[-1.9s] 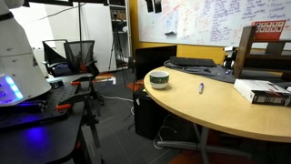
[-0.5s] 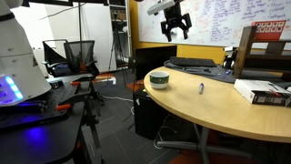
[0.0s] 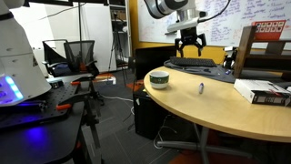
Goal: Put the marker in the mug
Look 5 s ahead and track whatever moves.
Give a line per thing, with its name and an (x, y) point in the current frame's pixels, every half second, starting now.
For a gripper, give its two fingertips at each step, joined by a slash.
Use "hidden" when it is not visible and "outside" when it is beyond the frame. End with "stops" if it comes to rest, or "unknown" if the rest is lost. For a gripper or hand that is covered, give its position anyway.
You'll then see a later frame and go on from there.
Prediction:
gripper: (199, 56)/(183, 57) (202, 68)/(186, 68) (203, 67)/(187, 67) (203, 72)/(188, 72) (205, 78)/(190, 78) (204, 84)/(191, 83) (205, 85)/(191, 84) (201, 87)/(195, 86) (199, 86)/(199, 86) (201, 86)/(196, 86) (205, 86)/(192, 85)

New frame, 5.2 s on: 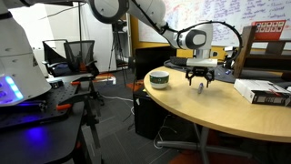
marker with blue cap: (200, 88) (200, 88) (198, 87) (194, 84) (187, 80) (181, 74) (176, 69) (169, 59) (166, 56) (166, 57) (165, 62)
gripper: (207, 87)/(191, 85) (203, 89)/(193, 88) (199, 90)/(196, 90) (195, 86)/(192, 86) (190, 81)/(188, 81) (185, 74)/(182, 74) (178, 74)/(176, 74) (169, 63)/(167, 63) (167, 62)/(165, 62) (168, 62)/(165, 62) (165, 67)/(163, 67)

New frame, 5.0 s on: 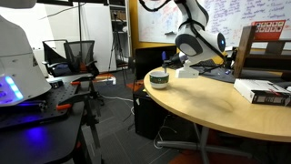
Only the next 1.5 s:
marker with blue cap: (165, 62) (160, 70) (158, 76) (160, 77)
gripper: (165, 67)/(163, 67) (163, 71)/(161, 71) (163, 66)/(156, 67) (164, 63)/(151, 64)

